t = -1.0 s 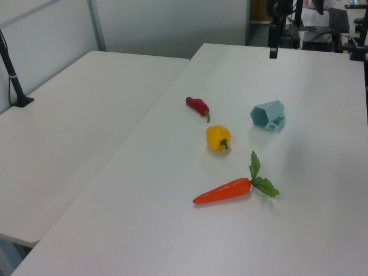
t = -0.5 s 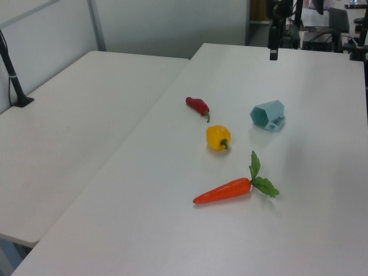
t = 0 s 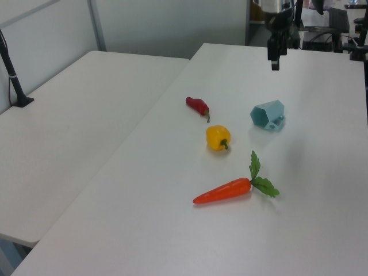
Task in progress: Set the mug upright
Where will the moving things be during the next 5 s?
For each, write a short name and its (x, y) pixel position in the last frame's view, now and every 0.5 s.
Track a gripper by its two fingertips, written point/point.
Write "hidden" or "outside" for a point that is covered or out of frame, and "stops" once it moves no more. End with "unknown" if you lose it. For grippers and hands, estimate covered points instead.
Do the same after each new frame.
light blue hexagonal mug: (269, 115) (269, 115) (269, 115) (269, 115) (269, 115) (271, 113) (270, 107) (258, 110) (250, 121) stops
gripper: (282, 57)/(275, 70) (278, 80)/(268, 100) (276, 96)/(265, 117) (273, 102)/(261, 122) (272, 105)/(265, 118) (276, 103)/(273, 108) (277, 95)/(276, 98) (263, 98)/(262, 100) (249, 112)/(249, 115) (249, 96)/(249, 108) (266, 57)/(260, 70)

